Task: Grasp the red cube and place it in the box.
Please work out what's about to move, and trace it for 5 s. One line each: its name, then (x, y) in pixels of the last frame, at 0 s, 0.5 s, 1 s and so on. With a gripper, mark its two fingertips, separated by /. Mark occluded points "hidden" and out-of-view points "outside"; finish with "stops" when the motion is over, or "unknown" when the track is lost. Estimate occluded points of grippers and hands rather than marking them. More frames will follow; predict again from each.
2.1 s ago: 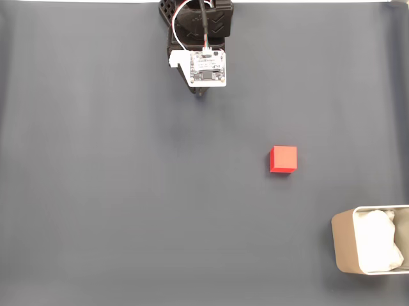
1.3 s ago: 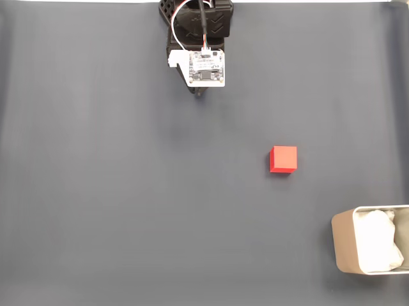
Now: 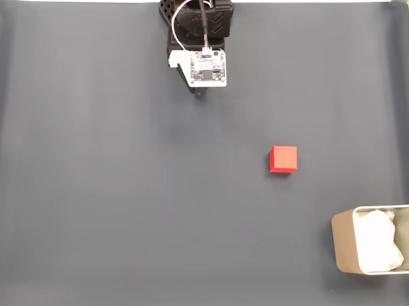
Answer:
black robot gripper: (193, 93)/(199, 96) (194, 110)/(200, 112) (193, 118)/(200, 120) (206, 120)/(215, 121) (232, 122)/(243, 120) (258, 115)/(284, 106) (266, 120)/(308, 99) (261, 132)/(307, 109) (256, 144)/(303, 122) (257, 152)/(302, 131) (259, 159)/(303, 138)

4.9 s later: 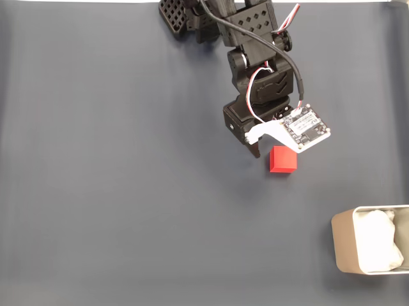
red cube: (283, 159) (283, 159) (286, 160) (291, 161) (294, 162) (298, 161) (298, 160) (295, 158) (298, 154) (324, 161) (354, 178)
black robot gripper: (258, 157)/(302, 137) (265, 163)/(309, 142) (275, 167)/(318, 144) (281, 170)/(324, 145) (284, 171)/(327, 145) (289, 169)/(328, 145) (289, 168)/(318, 149) (288, 166)/(309, 151) (290, 163)/(312, 147) (314, 171)/(339, 152) (343, 187)/(370, 166)

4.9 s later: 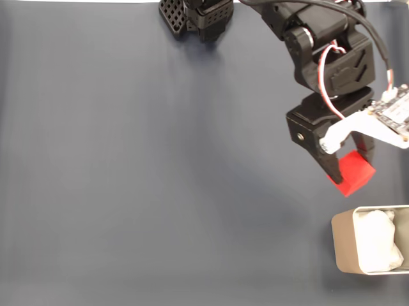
red cube: (351, 173) (367, 196) (383, 219) (394, 232) (396, 232) (398, 232) (394, 234) (367, 237) stops
black robot gripper: (339, 183)/(367, 162) (356, 206)/(383, 184) (373, 228)/(399, 207) (384, 242)/(408, 220) (386, 242)/(408, 220) (389, 243)/(408, 220) (392, 246)/(408, 215) (392, 246)/(408, 205) (392, 246)/(408, 206) (387, 248)/(408, 212) (346, 232)/(366, 206)

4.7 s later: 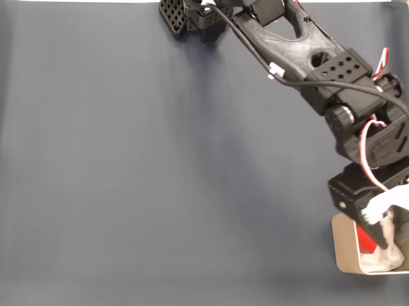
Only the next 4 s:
black robot gripper: (385, 248)/(408, 215) (319, 222)/(338, 201) (253, 195)/(266, 187) (199, 168)/(208, 169) (196, 137)/(204, 138) (194, 116)/(202, 118) (193, 94)/(199, 97) stops

